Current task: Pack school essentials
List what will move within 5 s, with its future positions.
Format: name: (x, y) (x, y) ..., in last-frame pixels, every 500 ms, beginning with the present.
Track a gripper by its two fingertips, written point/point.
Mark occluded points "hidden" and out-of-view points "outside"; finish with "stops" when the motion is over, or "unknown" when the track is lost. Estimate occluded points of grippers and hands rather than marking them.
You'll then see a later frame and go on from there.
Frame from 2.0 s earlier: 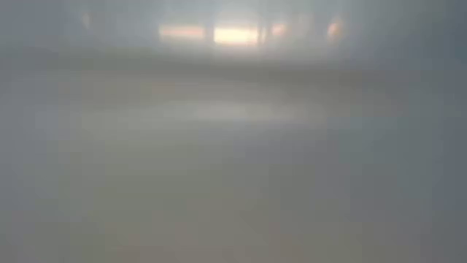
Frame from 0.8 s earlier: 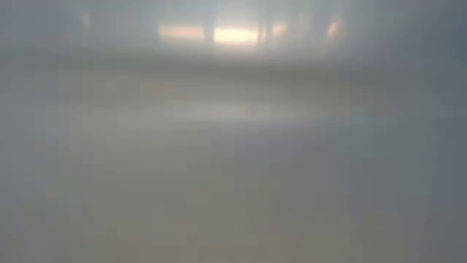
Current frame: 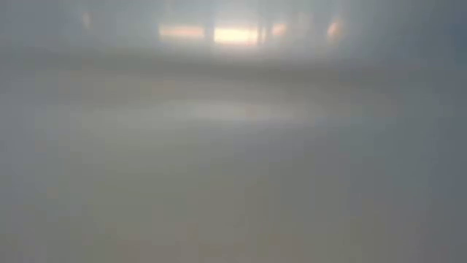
robot's left gripper: (125, 62)/(96, 38) (125, 62)/(96, 38) (125, 62)/(96, 38) (125, 62)/(96, 38) (120, 29)/outside (144, 36)/(112, 3) (160, 32)/outside stops
robot's right gripper: (380, 6)/(380, 6) outside (352, 19)/(352, 19) (380, 59)/(380, 59) (391, 66)/(391, 66) (395, 63)/(397, 66) (405, 78)/(413, 83) (404, 135)/(416, 138) (407, 163)/(421, 164) (411, 170)/(425, 171) (425, 187)/(440, 185)

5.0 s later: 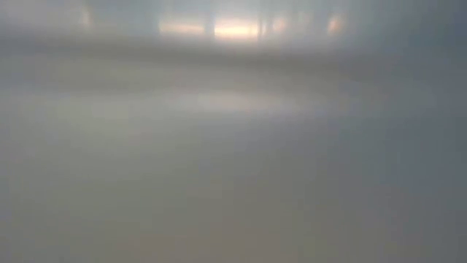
translucent plastic box: (237, 135) (237, 135) (237, 135) (237, 134) (237, 133) (237, 132) (239, 135) (243, 139) (261, 144) (296, 155) (296, 155)
robot's left gripper: (160, 31)/outside (160, 31)/outside (160, 31)/outside (156, 42)/(127, 11) (153, 44)/(120, 10) (150, 36)/outside (150, 32)/outside stops
robot's right gripper: (425, 187)/(440, 185) (428, 188)/(434, 187) (426, 187)/(429, 187) (378, 157)/(380, 158) (310, 72)/(311, 76) (275, 19)/(274, 26) outside outside (263, 26)/(261, 35) (282, 59)/(279, 68) (287, 56)/(281, 71)

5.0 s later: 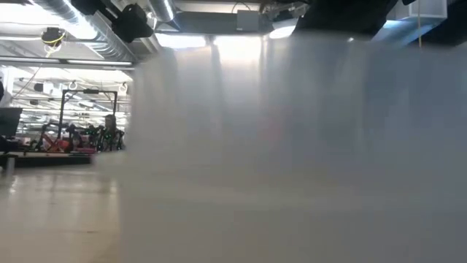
translucent plastic box: (296, 155) (296, 155) (296, 155) (296, 155) (296, 155) (296, 155) (296, 155) (313, 157) (331, 164) (337, 168) (337, 168)
robot's left gripper: (150, 33)/outside (150, 33)/outside (151, 33)/outside (148, 28)/outside (147, 9)/outside (149, 6)/outside (152, 9)/outside stops
robot's right gripper: (287, 56)/(281, 71) (294, 53)/(285, 69) outside/(398, 5) outside outside outside outside outside outside outside outside

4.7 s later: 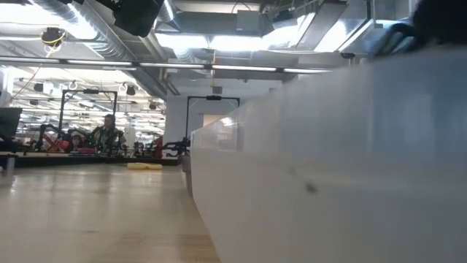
robot's left gripper: (152, 9)/outside (151, 10)/outside (150, 10)/outside (147, 8)/outside (145, 6)/outside (164, 18)/outside (175, 66)/(132, 17) (156, 54)/(139, 15) (149, 74)/(163, 52) (158, 74)/(172, 54) (161, 74)/(179, 51)
robot's right gripper: outside outside outside outside outside (315, 98)/(304, 101) (312, 114)/(307, 114) (319, 74)/(314, 75) (305, 30)/(301, 33) stops

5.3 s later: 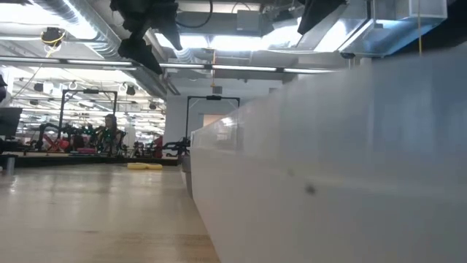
robot's left gripper: (162, 73)/(180, 50) (168, 70)/(188, 50) (170, 96)/(191, 79) (160, 114)/(180, 104) (156, 124)/(177, 117) (155, 123)/(177, 119) (154, 122)/(172, 121) (160, 118)/(179, 118) (157, 133)/(172, 135) (154, 159)/(169, 162) (156, 161)/(172, 163)
robot's right gripper: (304, 31)/(300, 33) (302, 32)/(299, 34) (302, 32)/(299, 35) (299, 34)/(296, 36) (296, 34)/(294, 36) (296, 34)/(294, 36) (296, 34)/(294, 36) (296, 34)/(294, 36) (296, 34)/(293, 36) (291, 31)/(289, 33) (291, 31)/(289, 33)

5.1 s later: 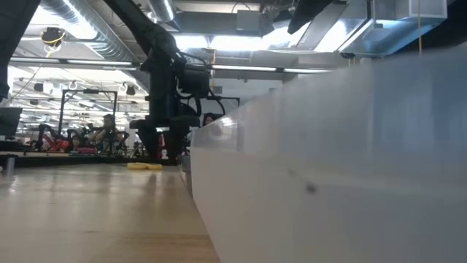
yellow-handled scissors: (143, 167) (143, 167) (143, 167) (140, 167) (133, 167) (133, 167) (139, 166) (147, 165) (154, 165) (153, 170) (153, 170)
robot's left gripper: (156, 161)/(172, 163) (155, 162)/(171, 163) (157, 162)/(173, 163) (152, 167)/(169, 168) (154, 168)/(168, 169) (151, 170)/(157, 171) (153, 173)/(154, 174) (155, 169)/(156, 169) (161, 153)/(161, 153) stops
robot's right gripper: (291, 31)/(289, 33) (291, 31)/(289, 33) (291, 31)/(289, 33) (291, 31)/(289, 33) (291, 31)/(289, 33) (291, 31)/(289, 33) (291, 31)/(289, 33) (291, 30)/(289, 33) (292, 24)/(290, 28) (303, 15)/(299, 19) (303, 15)/(299, 19)

